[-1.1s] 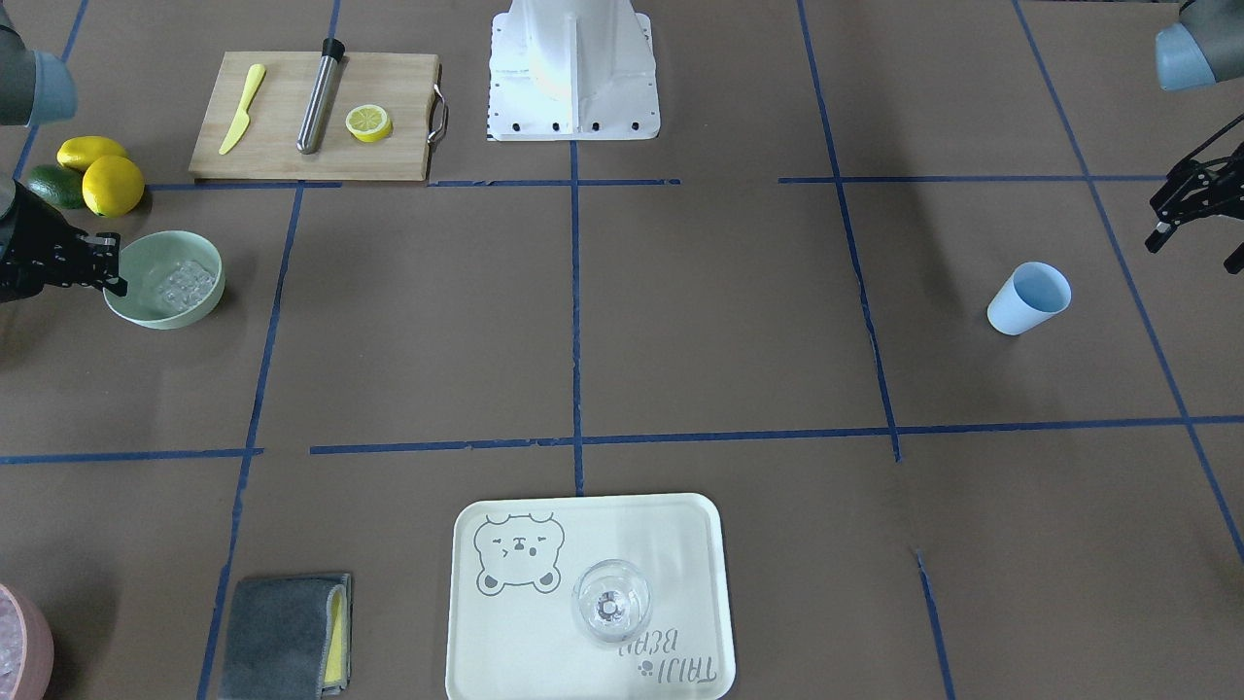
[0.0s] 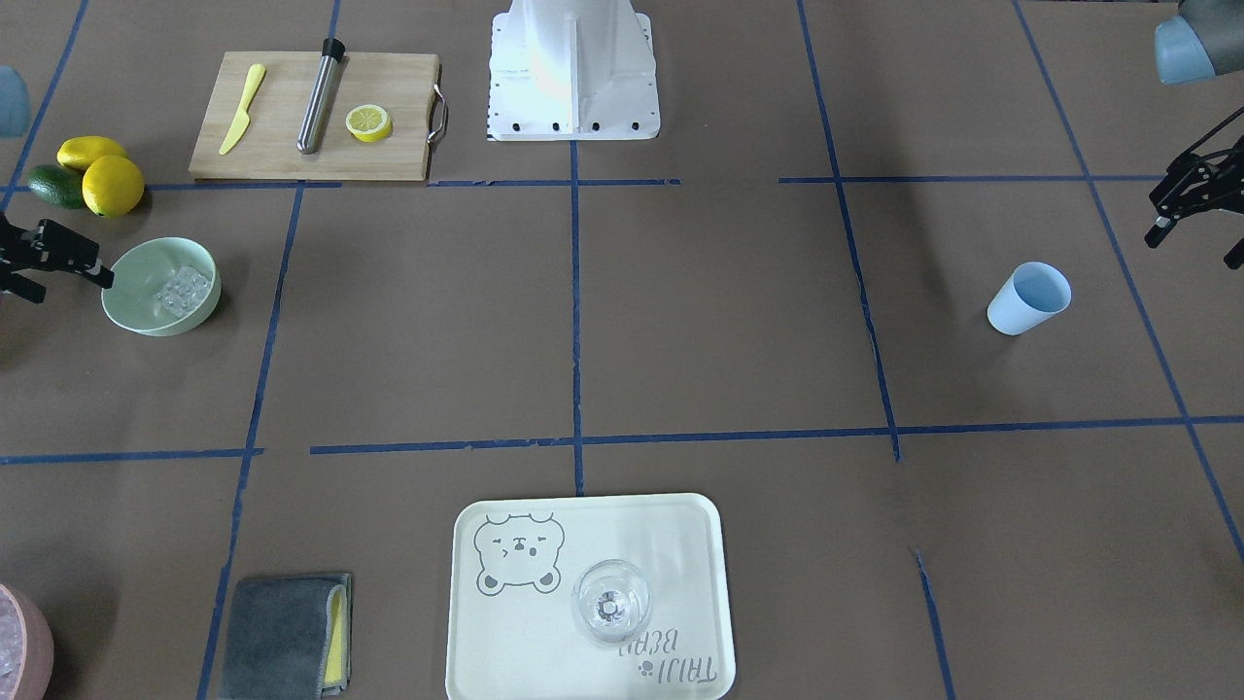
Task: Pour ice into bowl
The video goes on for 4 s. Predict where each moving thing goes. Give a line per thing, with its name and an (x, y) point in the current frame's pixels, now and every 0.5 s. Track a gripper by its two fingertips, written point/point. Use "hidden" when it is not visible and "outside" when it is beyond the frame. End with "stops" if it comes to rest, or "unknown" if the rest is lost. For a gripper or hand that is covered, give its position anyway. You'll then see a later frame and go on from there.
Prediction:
robot's left gripper: (1228, 266)/(1153, 246) outside/(1187, 262) outside outside outside outside outside outside outside
robot's right gripper: (110, 283)/(49, 297) outside outside outside outside outside outside outside outside

